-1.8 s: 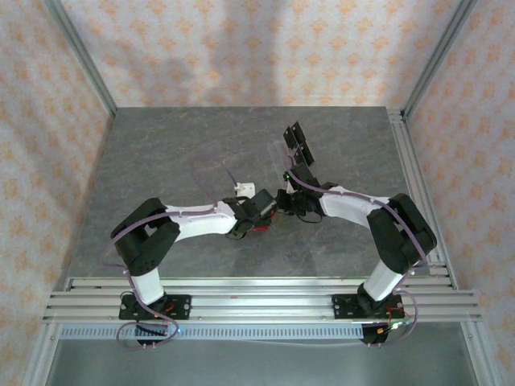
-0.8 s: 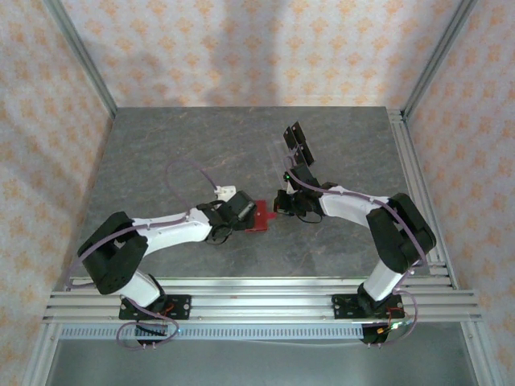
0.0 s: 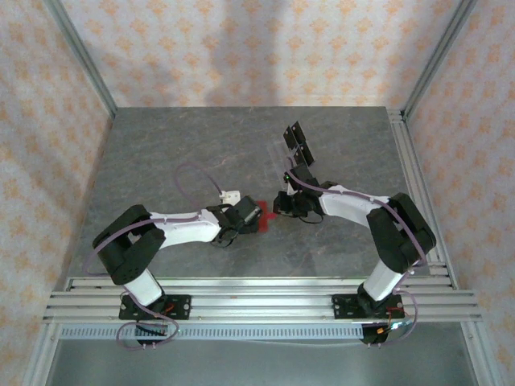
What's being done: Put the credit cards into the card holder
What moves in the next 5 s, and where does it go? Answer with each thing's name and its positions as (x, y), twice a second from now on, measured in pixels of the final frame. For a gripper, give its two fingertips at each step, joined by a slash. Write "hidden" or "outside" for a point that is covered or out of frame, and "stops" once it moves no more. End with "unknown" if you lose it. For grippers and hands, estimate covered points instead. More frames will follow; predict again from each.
robot's right gripper: (276, 209)/(280, 210) (276, 210)/(280, 210) (278, 209)/(278, 209) (277, 208)/(277, 208) (268, 202)/(268, 202) (264, 205)/(264, 205) (268, 201)/(276, 201) (272, 207)/(274, 207) stops

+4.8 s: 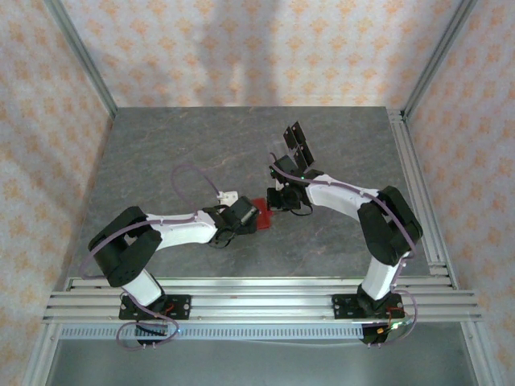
robot's right gripper: (272, 206)/(272, 206) (267, 206)/(267, 206) (263, 209)/(263, 209) (260, 209)/(260, 209) (259, 209)/(259, 209) (259, 209)/(259, 209) stops

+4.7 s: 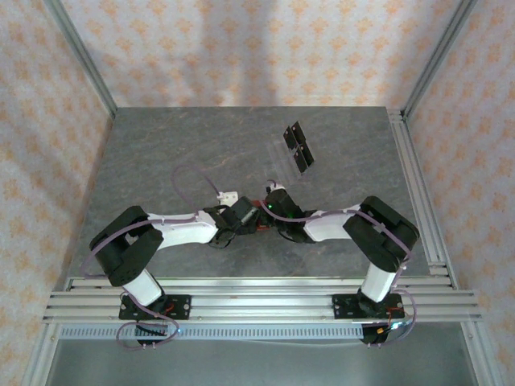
robot's right gripper: (261, 216)/(261, 216) (259, 213)/(259, 213) (260, 222)/(260, 222) (264, 212)/(265, 212) (260, 208)/(270, 208) (259, 210)/(269, 209) (261, 213)/(267, 212) (264, 213)/(264, 213) (261, 208)/(271, 207) (260, 209)/(271, 208) (262, 212)/(268, 211)

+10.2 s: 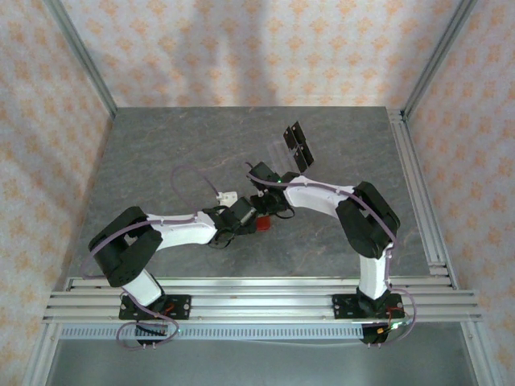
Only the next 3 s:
robot's left gripper: (221, 222)/(248, 220) (221, 222)/(248, 220) (220, 223)/(248, 220) (212, 219)/(240, 216) (170, 179)/(201, 170) (133, 192)/(162, 182) (146, 181)/(174, 175)
robot's right gripper: (261, 212)/(261, 212) (260, 213)/(260, 213) (259, 214)/(262, 214) (253, 210)/(271, 208) (285, 156)/(312, 163) (361, 175)/(389, 187) (352, 179)/(379, 187)

